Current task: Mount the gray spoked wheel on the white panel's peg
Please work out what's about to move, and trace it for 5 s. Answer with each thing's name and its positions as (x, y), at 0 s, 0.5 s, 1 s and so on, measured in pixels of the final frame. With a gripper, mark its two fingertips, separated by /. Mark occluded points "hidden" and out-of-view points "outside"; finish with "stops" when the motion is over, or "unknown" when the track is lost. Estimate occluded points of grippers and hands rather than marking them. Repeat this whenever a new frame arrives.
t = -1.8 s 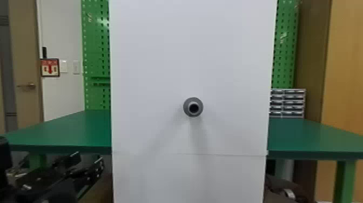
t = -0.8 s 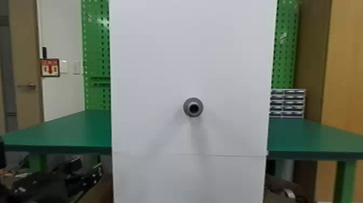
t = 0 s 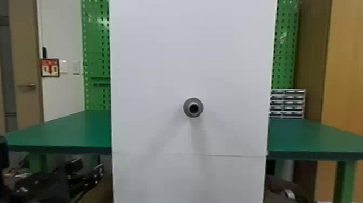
gray spoked wheel: hidden (193, 202) (188, 195) (183, 182) (180, 154) (179, 129) (183, 115) (188, 107) (193, 105) (194, 108) (196, 109)
robot's left gripper: (85, 157)/(105, 163) (86, 158)/(105, 163) (88, 158)/(107, 164) (90, 159)/(109, 165) (94, 159)/(113, 166) (97, 160)/(116, 167) (101, 159)/(120, 166) (102, 159)/(121, 166) stops
robot's right gripper: outside outside outside (227, 174)/(230, 174) (225, 145)/(229, 145) (226, 124)/(230, 123) (230, 111)/(234, 112) (235, 106)/(239, 106) (239, 105)/(242, 105) (239, 108)/(243, 109) (242, 108)/(246, 108)

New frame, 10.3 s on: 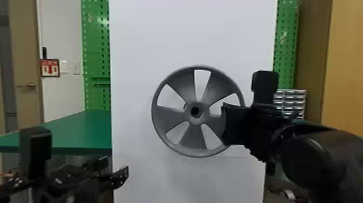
robot's right gripper: (238, 111)/(242, 111) (238, 112)/(242, 112) (237, 110)/(240, 110) (236, 109)/(240, 109) (235, 110)/(238, 110) (234, 110)/(237, 110) (234, 110)/(237, 110) (228, 109)/(231, 109) (231, 110)/(235, 110) (235, 113)/(238, 113) (236, 113)/(239, 113)

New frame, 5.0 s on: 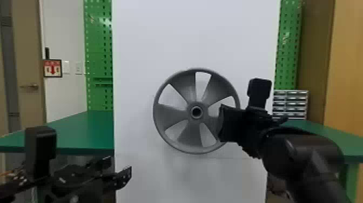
robot's left gripper: (114, 156)/(132, 165) (113, 157)/(132, 165) (114, 157)/(132, 165) (114, 157)/(132, 165) (113, 156)/(131, 165) (111, 158)/(129, 166) (108, 158)/(126, 166) (106, 158)/(124, 165) (103, 157)/(122, 165) stops
robot's right gripper: (236, 113)/(239, 113) (234, 112)/(243, 114) (228, 111)/(251, 115) (223, 111)/(254, 116) (220, 110)/(252, 116) (214, 113)/(246, 119) (206, 132)/(239, 137) (205, 158)/(239, 161) (213, 194)/(247, 194) outside outside

